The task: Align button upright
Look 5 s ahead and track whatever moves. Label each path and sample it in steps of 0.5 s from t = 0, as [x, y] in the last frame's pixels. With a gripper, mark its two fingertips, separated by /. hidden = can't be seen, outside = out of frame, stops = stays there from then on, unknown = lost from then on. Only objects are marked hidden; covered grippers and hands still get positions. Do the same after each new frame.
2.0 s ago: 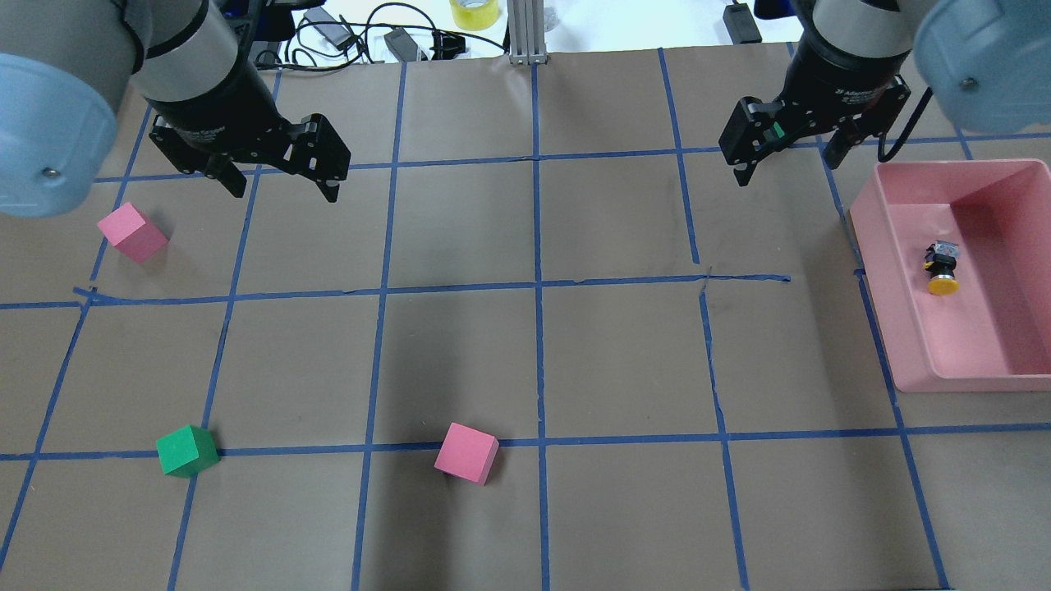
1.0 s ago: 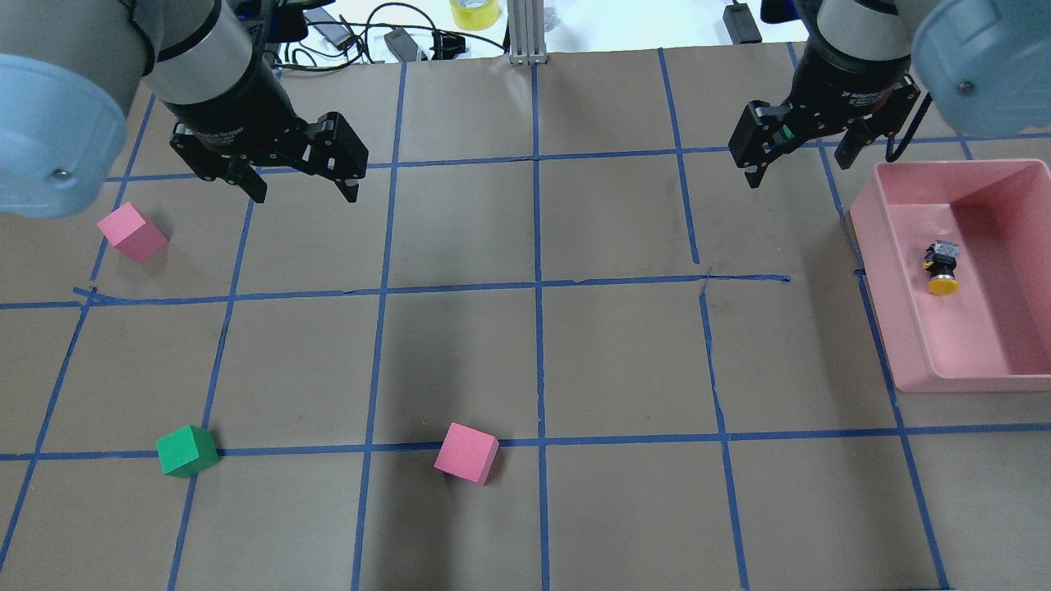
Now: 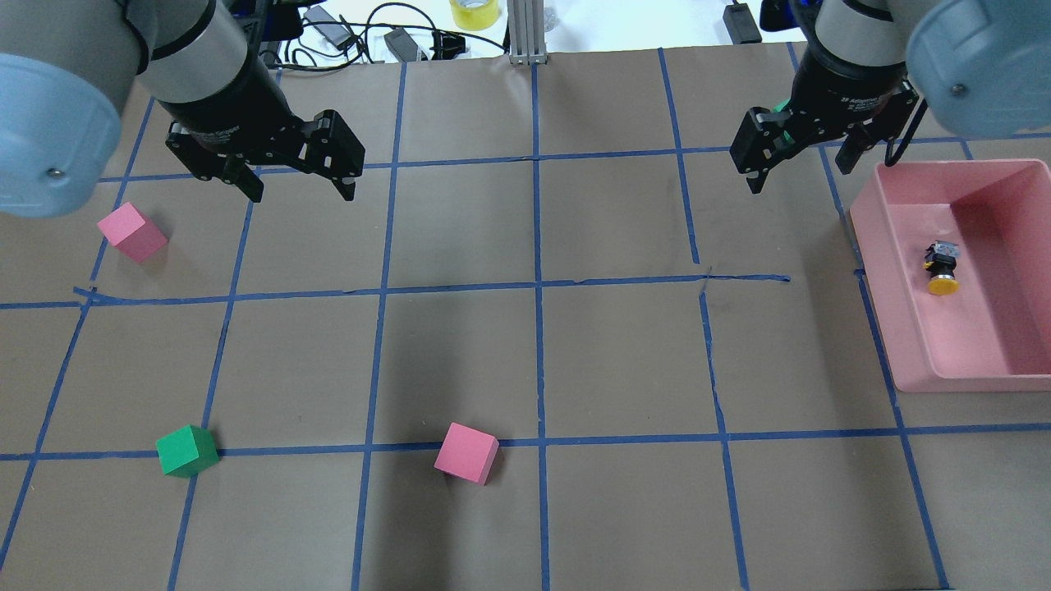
robot's left gripper: [262, 195]/[347, 193] [263, 197]/[347, 195] [264, 198]/[348, 195] [265, 194]/[348, 191] [267, 195]/[350, 193] [266, 194]/[349, 192] [263, 195]/[347, 192] [265, 197]/[348, 196] [265, 196]/[348, 194] [263, 190]/[345, 187] [264, 164]/[347, 161]
robot's right gripper: [755, 186]/[838, 169] [756, 185]/[838, 168] [757, 183]/[840, 166] [793, 176]/[877, 163] [864, 147]/[947, 141] [913, 161]/[990, 163] [925, 207]/[998, 211] [933, 244]/[1007, 246] [946, 262]/[1015, 263] [934, 259]/[1000, 261] [918, 267]/[979, 269]

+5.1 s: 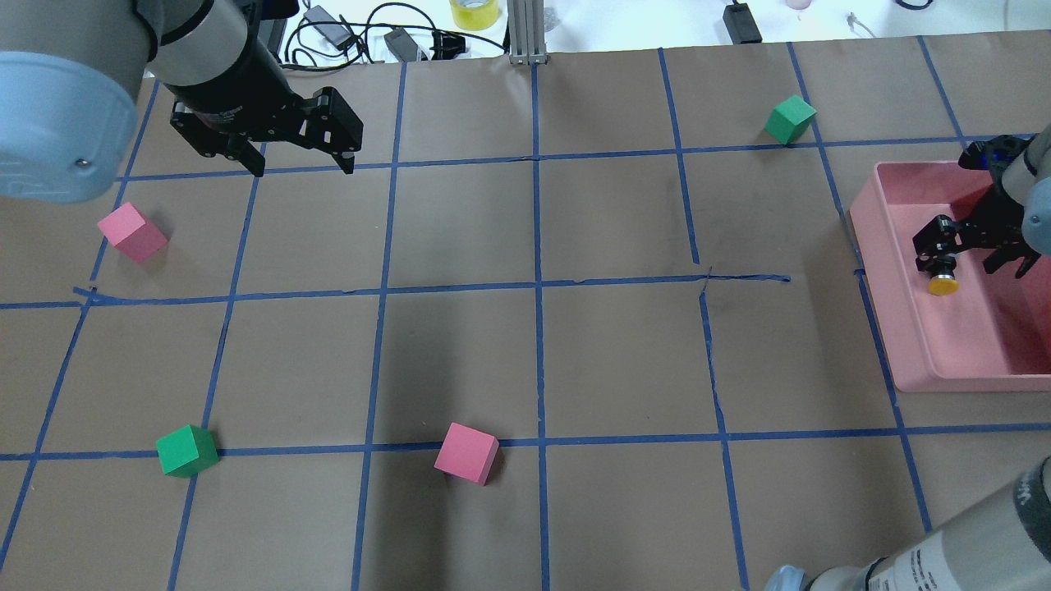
yellow-capped black push button: [941, 268] [943, 267] [957, 256] [987, 204] [921, 172] [739, 164] [632, 183] [564, 200] [536, 218] [526, 226] [524, 228]
robot's right gripper: [917, 268]/[977, 270] [930, 276]/[953, 276] [942, 267]/[965, 268] [973, 214]/[998, 215] [911, 178]/[936, 177] [727, 175]/[751, 174] [611, 193]/[632, 194] [545, 210]/[565, 209] [524, 231]/[543, 229] [517, 238]/[537, 235] [498, 226]/[551, 220]

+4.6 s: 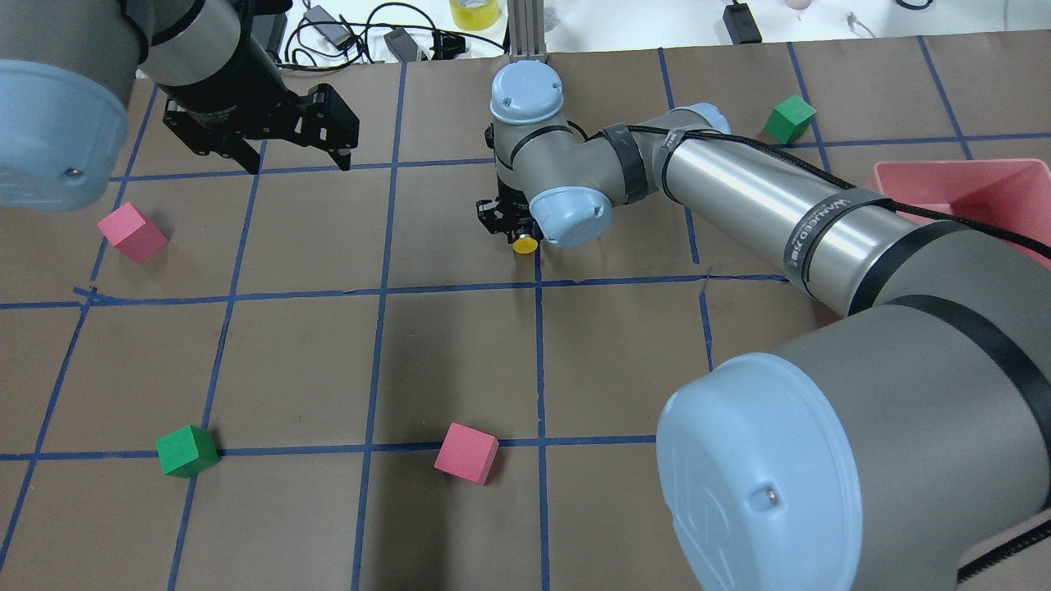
robot's left gripper: [259, 166]/[343, 162] [260, 168]/[343, 164] [264, 177]/[347, 173] [280, 187]/[359, 184] [327, 206]/[397, 205] [358, 240]/[423, 236] [370, 231]/[434, 227] [373, 228]/[437, 223] [389, 237]/[450, 231] [426, 230]/[485, 228] [471, 229]/[527, 225]
robot's right gripper: [515, 237]/[538, 234] [500, 217]/[556, 208] [576, 184]/[638, 170] [714, 145]/[786, 133] [785, 158]/[869, 143] [767, 157]/[850, 140] [727, 156]/[806, 142] [728, 163]/[806, 149] [732, 164]/[809, 149] [737, 165]/[815, 149] [748, 166]/[827, 147]

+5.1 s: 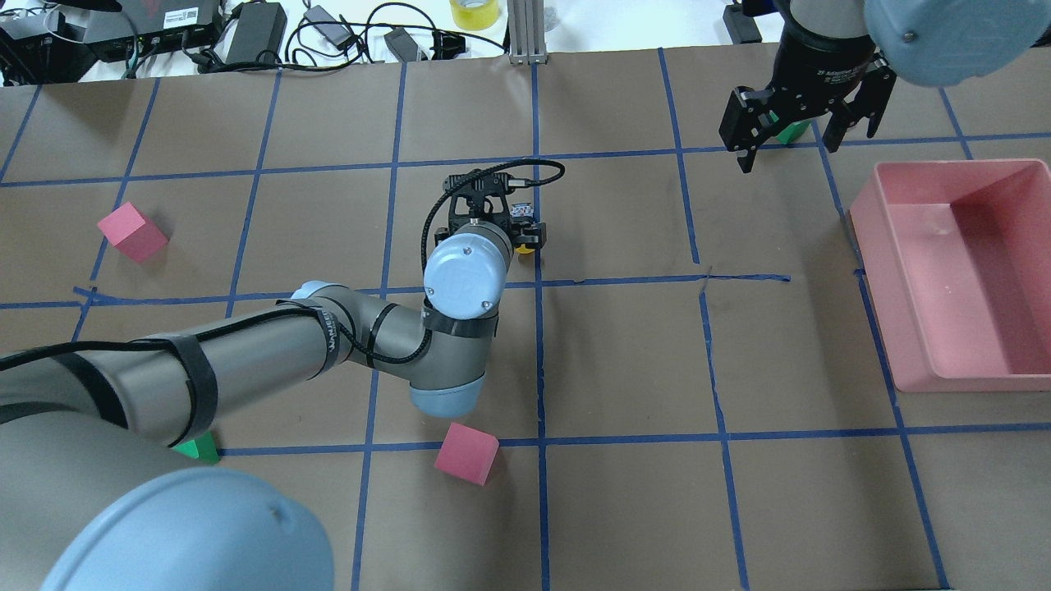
yellow-capped black push button: [524, 228] hidden hidden hidden hidden hidden [524, 222] [530, 241] [536, 258] [542, 266] [542, 268]
robot's left gripper: [474, 230]/[530, 226] [493, 241]/[546, 238] [498, 241]/[544, 238] [512, 238]/[536, 236] [513, 222]/[538, 223] [521, 212]/[547, 211] [511, 242]/[539, 238] [527, 260]/[552, 246] [529, 274]/[550, 257] [535, 278]/[555, 261] [530, 287]/[557, 263]

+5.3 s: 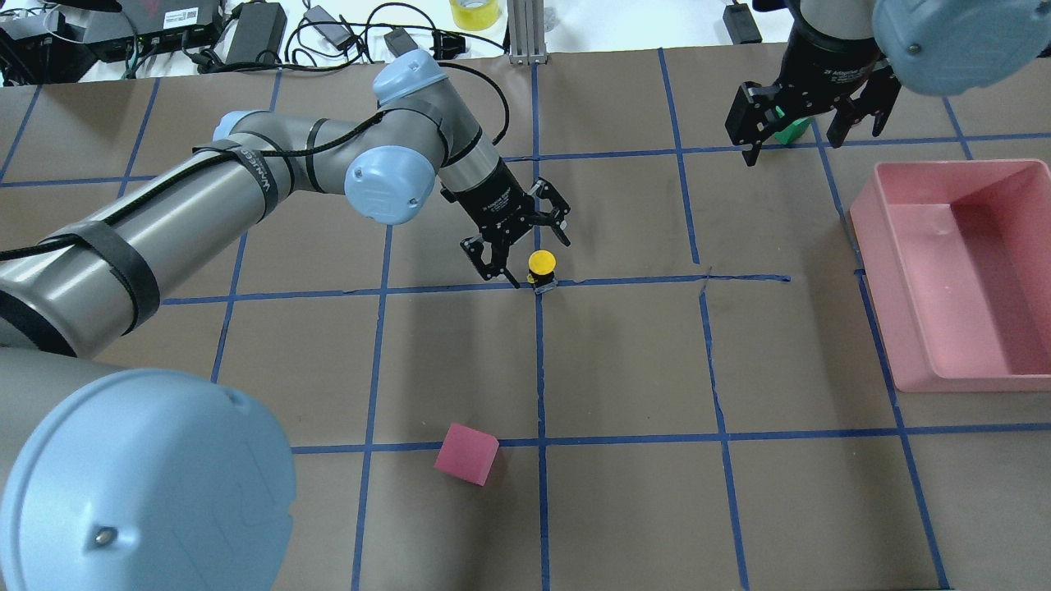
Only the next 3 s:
robot's left gripper: [516, 283]/[561, 244] [477, 232]/[523, 186] [395, 232]/[463, 198] [279, 206]/[361, 211] [245, 159]/[323, 168] [262, 160]/[341, 169] [258, 189]/[340, 198]
robot's right gripper: [751, 158]/[830, 142] [738, 151]/[817, 137] [730, 146]/[812, 135] stops

